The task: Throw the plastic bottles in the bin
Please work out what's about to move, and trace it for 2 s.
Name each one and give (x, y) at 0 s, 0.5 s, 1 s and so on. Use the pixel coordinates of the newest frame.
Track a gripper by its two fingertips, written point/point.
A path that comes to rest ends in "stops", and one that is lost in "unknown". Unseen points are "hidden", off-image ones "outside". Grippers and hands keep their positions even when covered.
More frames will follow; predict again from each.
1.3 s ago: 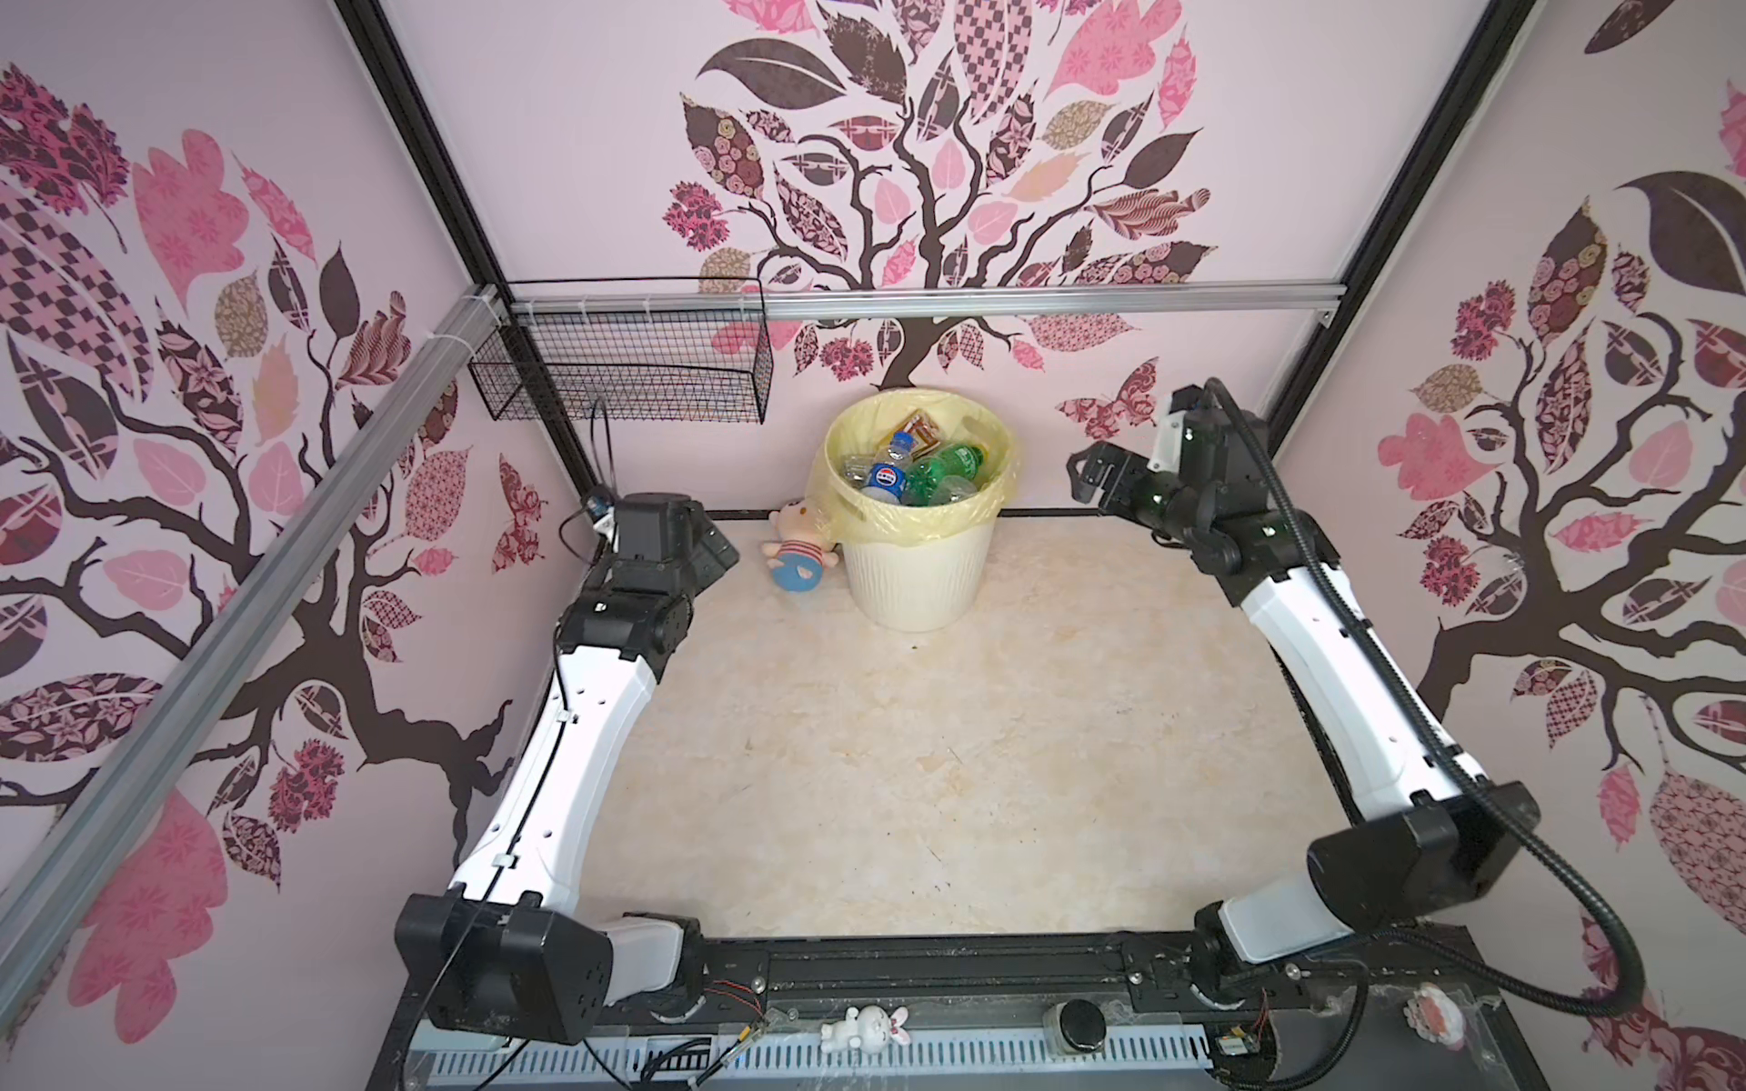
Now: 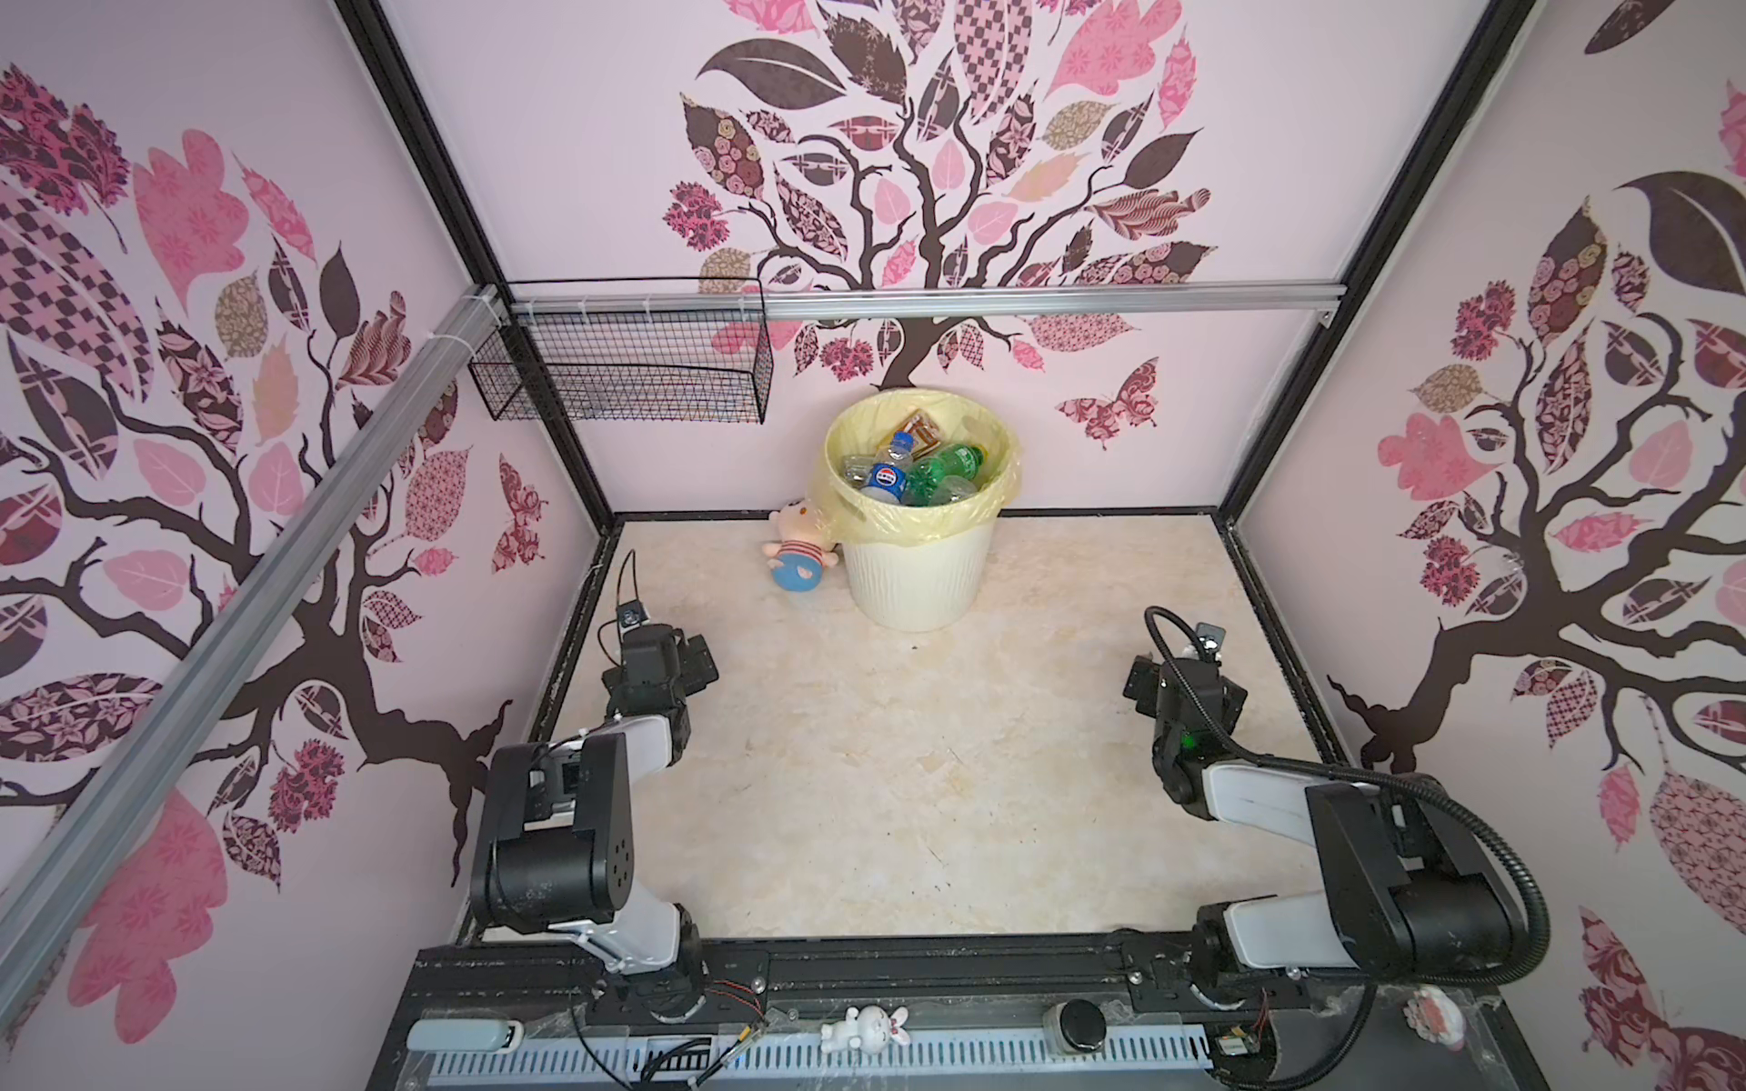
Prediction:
robot's left gripper: (633, 667)/(694, 643) (647, 658)/(709, 640) (667, 660)/(730, 650) stops
robot's right gripper: (1150, 657)/(1218, 679) (1147, 655)/(1215, 676) (1134, 652)/(1203, 668) (1113, 650)/(1180, 656) (1110, 651)/(1177, 657)

